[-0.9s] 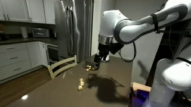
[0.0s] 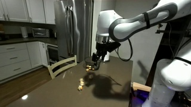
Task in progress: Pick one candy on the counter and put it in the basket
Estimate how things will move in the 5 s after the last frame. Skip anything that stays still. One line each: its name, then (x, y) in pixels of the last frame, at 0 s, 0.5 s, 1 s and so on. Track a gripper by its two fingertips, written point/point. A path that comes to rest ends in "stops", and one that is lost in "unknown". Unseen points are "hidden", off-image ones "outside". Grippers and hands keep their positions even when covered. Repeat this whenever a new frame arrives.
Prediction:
gold wrapped candy: (91, 76) (91, 76) (91, 76) (91, 76) (91, 76) (91, 76) (91, 76) (92, 76) (93, 76) (94, 77) (95, 77)
gripper: (102, 60)/(96, 65) (100, 62)/(93, 66) (97, 65)/(91, 69) (97, 68)/(91, 72) (96, 69)/(90, 73) (94, 73)/(88, 77) (94, 75)/(89, 79) (92, 76)/(89, 78) (92, 76)/(90, 77) (96, 76)/(92, 79) (98, 75)/(93, 80)

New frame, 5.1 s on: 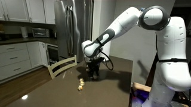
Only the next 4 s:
gold wrapped candy: (95, 77) (95, 77) (94, 76) (94, 70) (93, 65) (93, 61) (92, 56) (92, 62) (92, 67)
gripper: (98, 76)/(93, 80) (97, 77)/(95, 79) (96, 77)/(95, 78) (96, 71)/(95, 72) (95, 61)/(94, 62) (94, 56)/(93, 56) (93, 56)/(91, 57) (94, 56)/(89, 57) (97, 58)/(89, 59)

